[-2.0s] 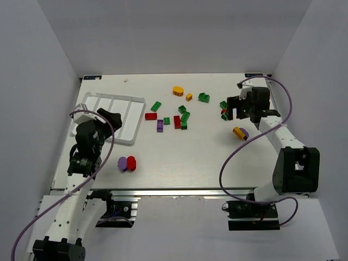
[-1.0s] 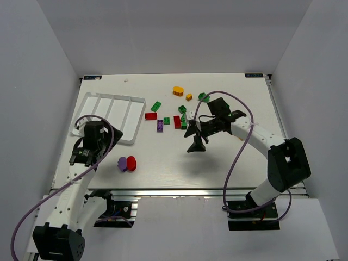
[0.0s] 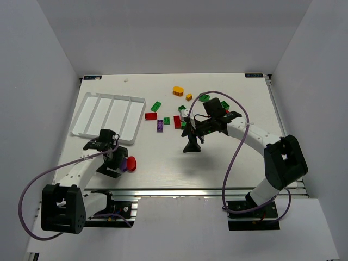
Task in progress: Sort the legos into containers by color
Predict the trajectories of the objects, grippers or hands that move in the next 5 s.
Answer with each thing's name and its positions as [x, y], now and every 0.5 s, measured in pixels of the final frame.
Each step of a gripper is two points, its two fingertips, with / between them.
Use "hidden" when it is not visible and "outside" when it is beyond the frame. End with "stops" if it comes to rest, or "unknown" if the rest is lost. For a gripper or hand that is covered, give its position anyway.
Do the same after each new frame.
purple rounded lego: [123, 164] [123, 164] [125, 160] [137, 136] [142, 124] [138, 122] [126, 115] hidden hidden [89, 97] [92, 100]
red rounded lego: [131, 163] [131, 164] [134, 160] [145, 138] [150, 126] [151, 127] [156, 128] [166, 128] [172, 124] [176, 121] [176, 120]
robot's left gripper: [120, 174]/[126, 158] [122, 173]/[126, 158] [122, 167]/[127, 154] [139, 139]/[144, 127] [143, 127]/[148, 116] [143, 126]/[148, 115] [121, 118]/[126, 107] [87, 120]/[94, 109] [77, 111]/[84, 101] [83, 103]/[90, 94] [85, 101]/[92, 92]
robot's right gripper: [182, 151]/[181, 137] [182, 151]/[182, 137] [179, 149]/[179, 137] [156, 128]/[159, 122] [147, 127]/[154, 124] [148, 126]/[151, 125] [157, 128]/[159, 127] [163, 132]/[164, 129] [167, 130]/[168, 126] [173, 125]/[174, 121] [176, 122]/[177, 118]

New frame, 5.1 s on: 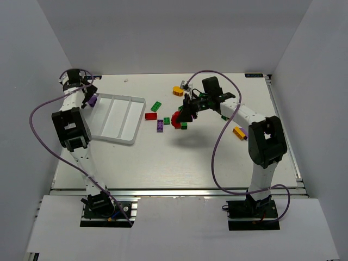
red rounded lego: [176, 120] [177, 121] [167, 125] [158, 123] [156, 119] [155, 118] [155, 115] [154, 111] [114, 100] hidden hidden
robot's left gripper: [85, 104]/[94, 93] [95, 104]/[100, 97] [130, 119]/[138, 111] [136, 120]/[142, 117] [146, 119]/[149, 118] [151, 121]/[154, 120] [154, 121]/[155, 120] [148, 113]/[150, 113] [108, 106]/[113, 103] [97, 107]/[102, 104] [98, 106]/[104, 103]
robot's right gripper: [175, 121]/[176, 117] [176, 124]/[176, 119] [163, 130]/[163, 125] [157, 123]/[156, 122] [154, 120]/[154, 120] [154, 117]/[153, 118] [154, 116]/[153, 116] [159, 114]/[158, 114] [173, 117]/[175, 108] [178, 120]/[179, 108] [181, 121]/[183, 109]

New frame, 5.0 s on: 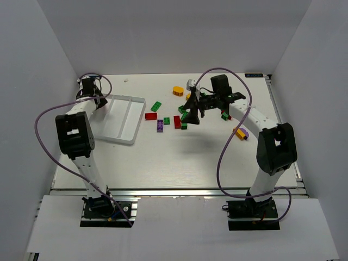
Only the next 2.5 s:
robot's left gripper: [98, 106]/[103, 103] [94, 104]/[107, 96] [91, 115]/[104, 103] [88, 124]/[101, 112] [92, 130]/[104, 117] [93, 130]/[105, 117]
robot's right gripper: [181, 121]/[182, 109] [183, 117]/[187, 106] [171, 109]/[180, 100] [169, 121]/[178, 115] [171, 120]/[179, 113] [168, 120]/[177, 112]

